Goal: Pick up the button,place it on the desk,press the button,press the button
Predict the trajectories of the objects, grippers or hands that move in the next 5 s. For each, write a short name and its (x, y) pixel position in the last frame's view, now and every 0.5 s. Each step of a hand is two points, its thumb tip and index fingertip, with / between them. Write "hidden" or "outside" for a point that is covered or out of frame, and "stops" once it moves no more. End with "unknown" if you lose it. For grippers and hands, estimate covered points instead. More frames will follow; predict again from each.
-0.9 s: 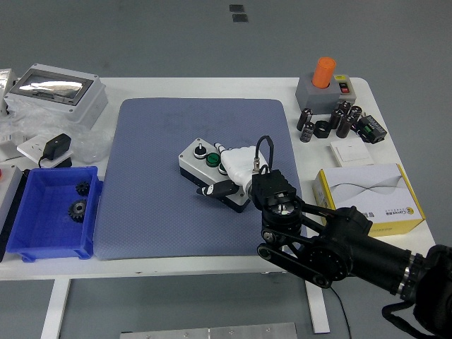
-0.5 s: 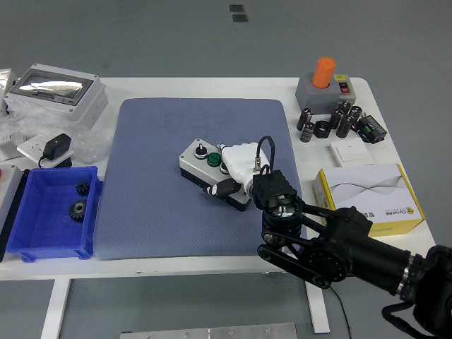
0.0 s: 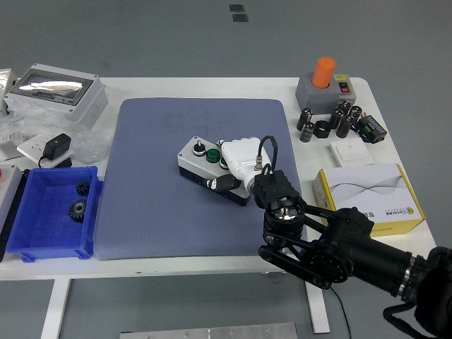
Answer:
grey push-button control box: (215, 170) (198, 150) (179, 191) (187, 196) (192, 195) stops
white five-fingered robot hand: (202, 182)/(218, 143) (186, 165)/(201, 123) (174, 210)/(167, 165) (182, 214)/(174, 170) (189, 213)/(180, 171) (196, 211)/(182, 165) (216, 193)/(200, 133) (218, 201)/(214, 159) (219, 201)/(220, 178) (221, 179)/(218, 166) (247, 124)/(243, 113)

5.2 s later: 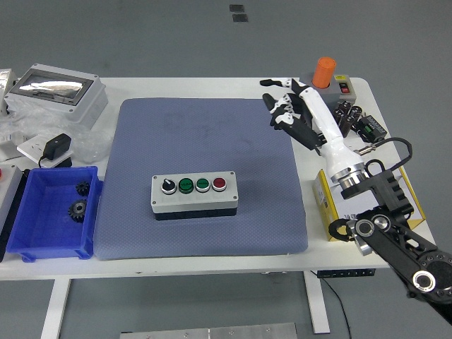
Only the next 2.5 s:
white five-fingered robot hand: (265, 95)/(261, 83) (333, 101)/(349, 73) (360, 107)/(395, 80) (372, 98)/(409, 74) (359, 100)/(362, 95) (391, 84)/(367, 76)

